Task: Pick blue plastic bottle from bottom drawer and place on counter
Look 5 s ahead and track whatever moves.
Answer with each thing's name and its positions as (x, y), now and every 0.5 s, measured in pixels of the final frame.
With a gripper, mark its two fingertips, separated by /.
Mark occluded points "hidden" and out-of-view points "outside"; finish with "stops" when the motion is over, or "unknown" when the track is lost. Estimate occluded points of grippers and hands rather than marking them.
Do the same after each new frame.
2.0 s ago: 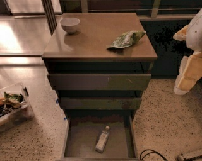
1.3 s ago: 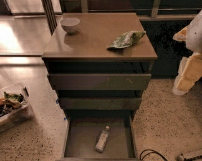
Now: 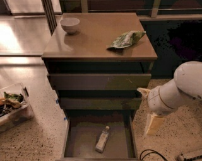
robot gripper with yellow fingers: (137, 90)/(147, 136) (137, 91)/(147, 137) (134, 100)/(144, 143) (126, 109)/(135, 150) (122, 112)/(131, 151) (120, 111)/(128, 149) (114, 110)/(123, 144) (107, 113)/(116, 144) (101, 121)/(110, 150) (100, 123)/(110, 151) (98, 126)/(109, 152)

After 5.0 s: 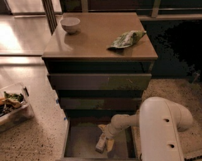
clear blue plastic bottle with white label: (103, 140) (103, 140) (102, 141) (102, 142) (101, 142) (101, 143) (102, 143) (101, 140) (98, 137) (96, 134) (96, 131)
robot gripper with yellow fingers: (98, 126)/(109, 152) (97, 129)/(107, 154) (97, 132)/(106, 153) (97, 135)/(104, 152) (97, 138)/(103, 151) (97, 138)/(103, 151) (98, 138)/(103, 151) (96, 136)/(102, 148) (93, 133)/(100, 145) (90, 129)/(98, 143) (90, 126)/(98, 138)

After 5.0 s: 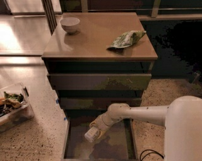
clear blue plastic bottle with white label: (96, 131) (96, 125) (97, 120) (90, 116) (80, 102) (72, 87) (68, 72) (69, 68) (71, 61) (74, 54) (76, 46)
robot gripper with yellow fingers: (90, 126)/(98, 138) (90, 120)/(98, 132) (90, 115)/(98, 128) (84, 111)/(93, 124) (72, 98)/(83, 110) (63, 83)/(75, 97) (59, 68)/(72, 82) (59, 64)/(73, 78) (61, 58)/(75, 72) (64, 51)/(78, 64) (67, 43)/(80, 56)

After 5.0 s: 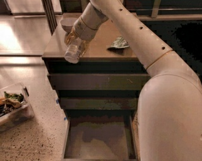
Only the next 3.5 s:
clear blue plastic bottle with white label: (76, 46) (70, 36) (77, 30) (88, 28) (90, 31) (91, 35) (89, 40) (89, 40)
robot gripper with yellow fingers: (67, 43)/(80, 56) (61, 33)/(77, 46) (69, 26)/(83, 39) (81, 24)/(92, 38) (84, 27)/(94, 41) (85, 31)/(94, 44) (83, 35)/(93, 48) (83, 35)/(92, 48)

